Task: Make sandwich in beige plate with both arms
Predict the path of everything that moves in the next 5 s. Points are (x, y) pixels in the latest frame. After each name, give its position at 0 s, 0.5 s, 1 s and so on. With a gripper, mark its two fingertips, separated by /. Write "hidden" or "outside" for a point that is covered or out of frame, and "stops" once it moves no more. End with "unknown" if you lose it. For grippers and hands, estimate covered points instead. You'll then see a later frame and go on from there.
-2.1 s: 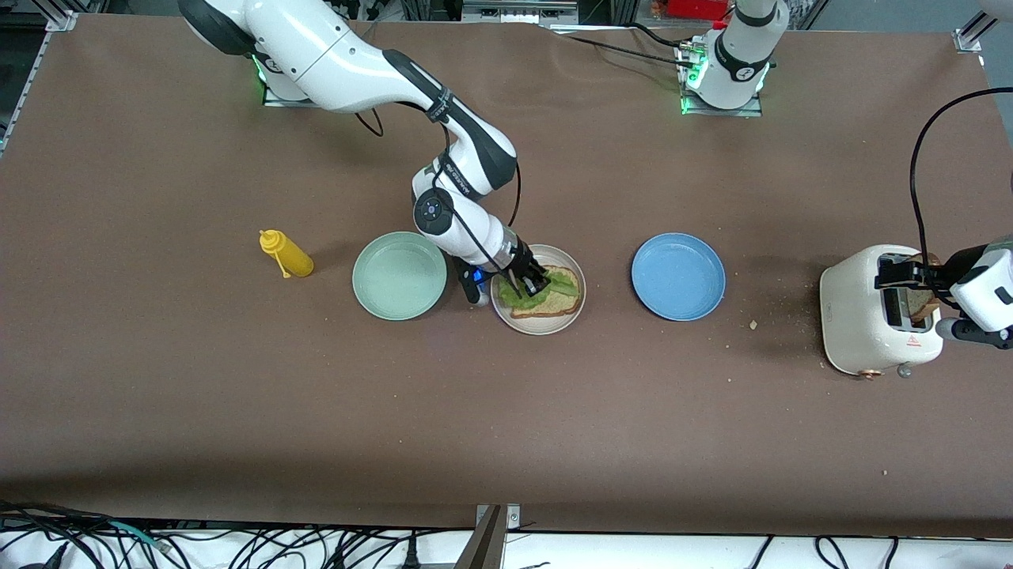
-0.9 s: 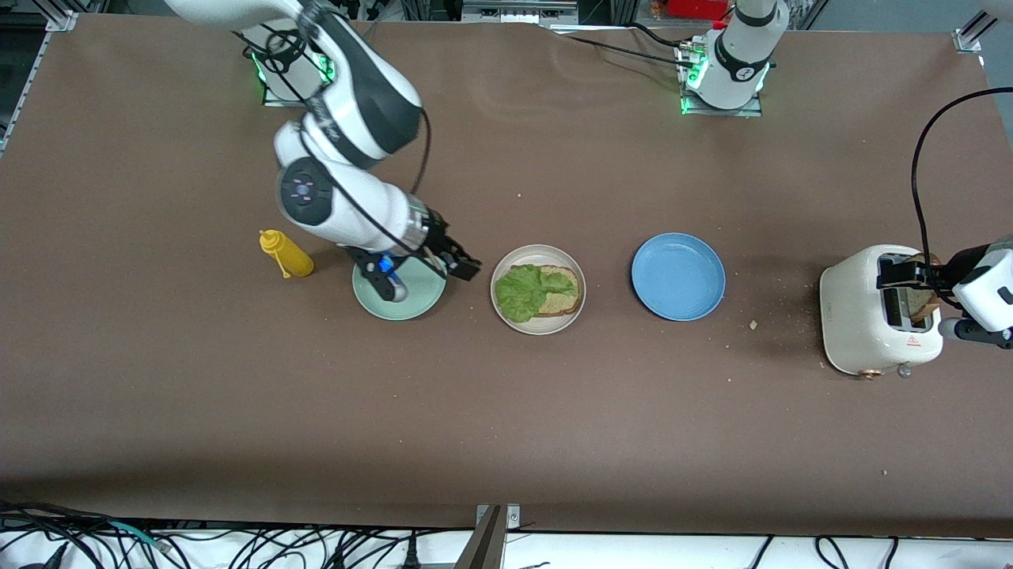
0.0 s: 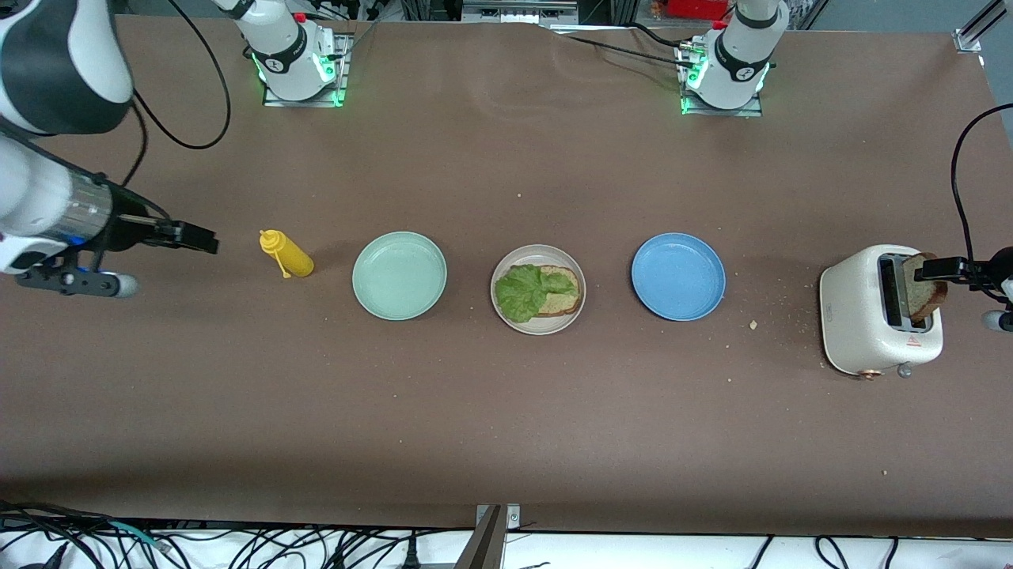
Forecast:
slice of bread: (924, 286) (924, 286) (924, 286) (930, 274) (929, 261) (838, 251) (718, 240) (647, 246) (601, 258) (554, 271) (545, 277)
robot's left gripper: (917, 275)/(968, 284) (915, 281)/(959, 286) (922, 287)/(930, 288) (940, 279)/(945, 280) (947, 256)/(952, 257) (861, 246)/(864, 248) (736, 239)/(738, 241) (638, 247)/(639, 249) (566, 268)/(568, 269) (553, 278)/(554, 279) (551, 288)/(565, 294)
robot's right gripper: (159, 240)/(213, 247) (108, 249)/(167, 255) (101, 253)/(159, 259) stops

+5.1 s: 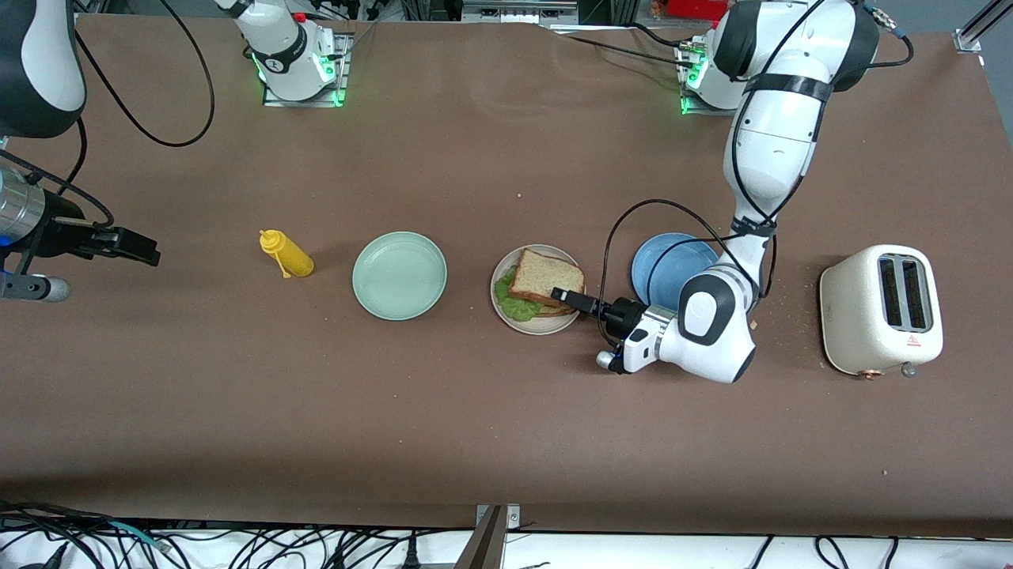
robot's left gripper: (553, 290)/(569, 298) (567, 303)/(587, 310) (625, 319)/(653, 324) (695, 318)/(732, 326) (776, 298)/(824, 306) (814, 283)/(863, 292) (850, 269)/(902, 282) (865, 263)/(920, 276) (882, 243)/(940, 257) (874, 234)/(932, 248) (854, 212)/(914, 226)

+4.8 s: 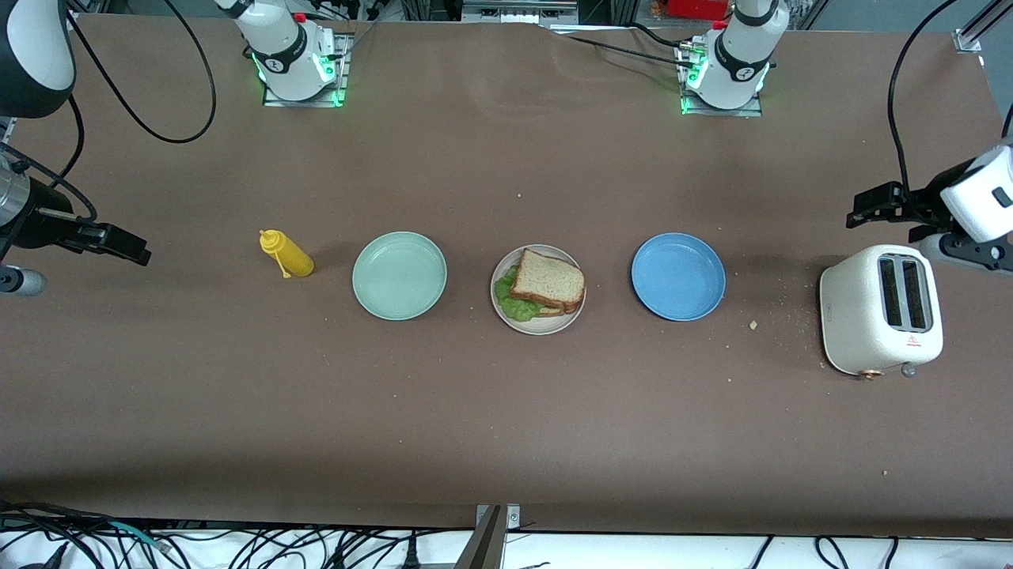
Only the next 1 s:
robot's left gripper: (851, 222)/(908, 236) (861, 206)/(924, 220) (868, 214)/(933, 228)

